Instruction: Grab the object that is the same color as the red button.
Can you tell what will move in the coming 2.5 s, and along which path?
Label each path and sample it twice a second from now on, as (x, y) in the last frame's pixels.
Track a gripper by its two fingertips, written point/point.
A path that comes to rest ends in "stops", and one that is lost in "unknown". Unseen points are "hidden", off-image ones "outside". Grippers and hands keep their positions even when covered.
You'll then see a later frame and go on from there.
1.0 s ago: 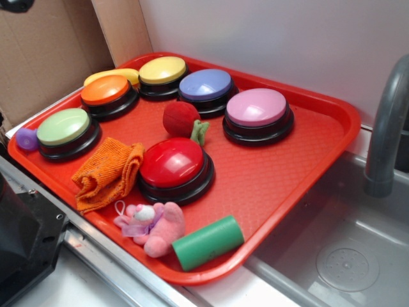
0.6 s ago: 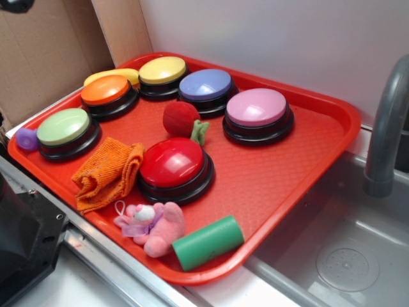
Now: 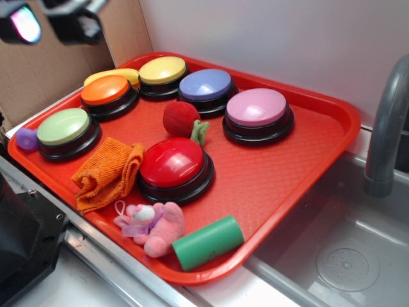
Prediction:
red plush radish with green leaves: (185, 122) (185, 122) (185, 122) (185, 121) (173, 111) (160, 100)
robot's right gripper: (38, 45)/(85, 44) (96, 80)/(146, 65) (144, 108)/(190, 92) (166, 124)/(208, 111) (175, 124)/(204, 114) (145, 86)/(172, 82)

